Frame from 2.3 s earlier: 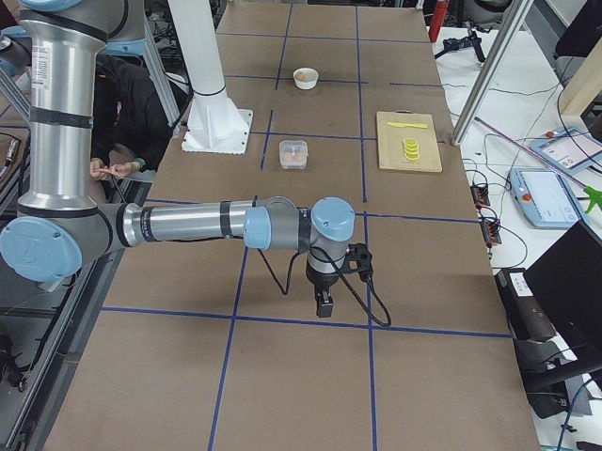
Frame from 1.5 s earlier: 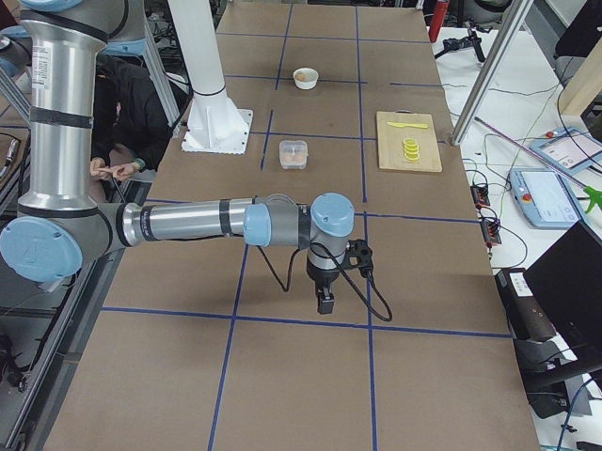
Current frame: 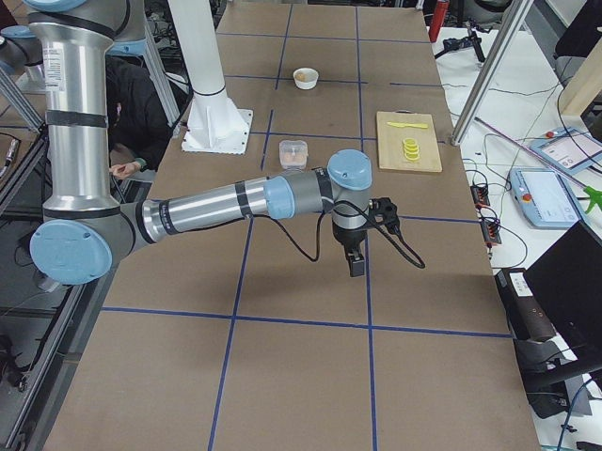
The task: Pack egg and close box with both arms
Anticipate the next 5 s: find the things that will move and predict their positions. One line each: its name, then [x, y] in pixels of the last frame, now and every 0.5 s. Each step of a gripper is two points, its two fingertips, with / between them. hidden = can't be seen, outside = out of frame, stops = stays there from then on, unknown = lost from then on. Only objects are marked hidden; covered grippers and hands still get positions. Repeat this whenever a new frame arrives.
robot's left gripper: outside [338, 12]/[330, 16] [319, 36]/[317, 39] [310, 60]/[308, 65] [304, 68]/[299, 74] [307, 69]/[299, 75] [309, 74]/[301, 80] stops
robot's right gripper: [349, 238]/[357, 266] [348, 239]/[355, 267] [348, 240]/[354, 268] [347, 241]/[354, 269] [346, 243]/[352, 271] [345, 243]/[352, 271] [345, 244]/[352, 272] [345, 245]/[351, 273] [343, 246]/[349, 275] stops

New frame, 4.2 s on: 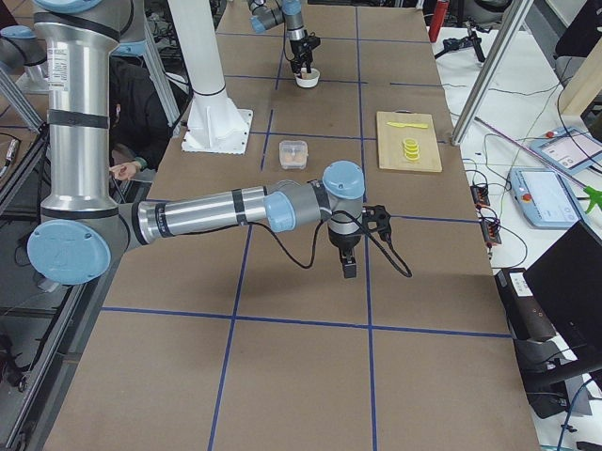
brown egg: [303, 75] [303, 74] [304, 73] [305, 73] [308, 79] [312, 89] [313, 101] [305, 121] [300, 136] [298, 143] [298, 145]
robot's left gripper: [308, 75]/[299, 82] [307, 76]/[299, 83] [306, 78]/[299, 83] [307, 77]/[300, 82] [314, 74]/[307, 79] [320, 86]/[316, 87] [315, 107]/[314, 106] [307, 129]/[307, 127] [301, 145]/[301, 143] stops

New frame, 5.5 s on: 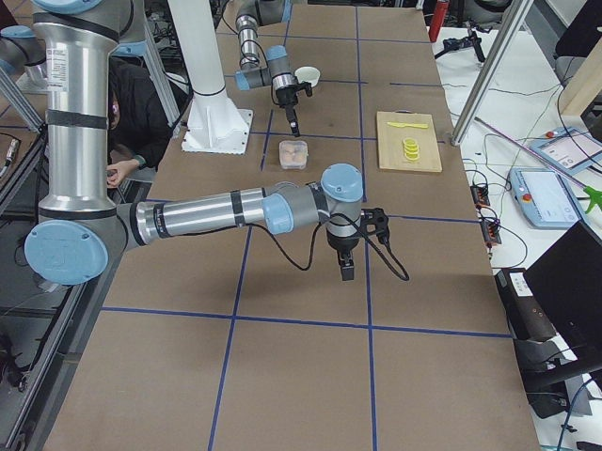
robot's left gripper: [297, 138]/[295, 135] [307, 114]/[303, 115] [344, 67]/[337, 75] [365, 18]/[355, 29] outside outside outside outside outside outside outside
robot's right gripper: [341, 249]/[346, 277] [341, 246]/[346, 275] [341, 231]/[346, 259] [333, 200]/[335, 218] [319, 189]/[319, 190] [299, 180]/[299, 180] [289, 152]/[289, 152] [292, 140]/[292, 140] [309, 154]/[309, 154] [332, 197]/[332, 197] [344, 249]/[345, 256]

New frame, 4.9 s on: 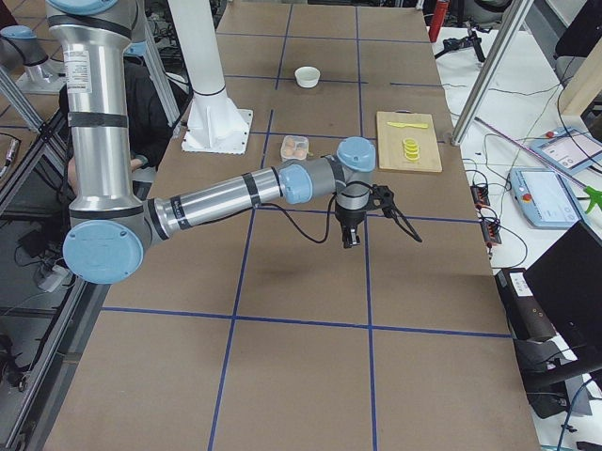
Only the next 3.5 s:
robot's right gripper: [345, 242]/[346, 247] [329, 277]/[331, 304] [327, 283]/[329, 313] [319, 294]/[318, 326] [316, 298]/[314, 330] [316, 304]/[314, 336] [314, 302]/[312, 334] [315, 294]/[314, 326]

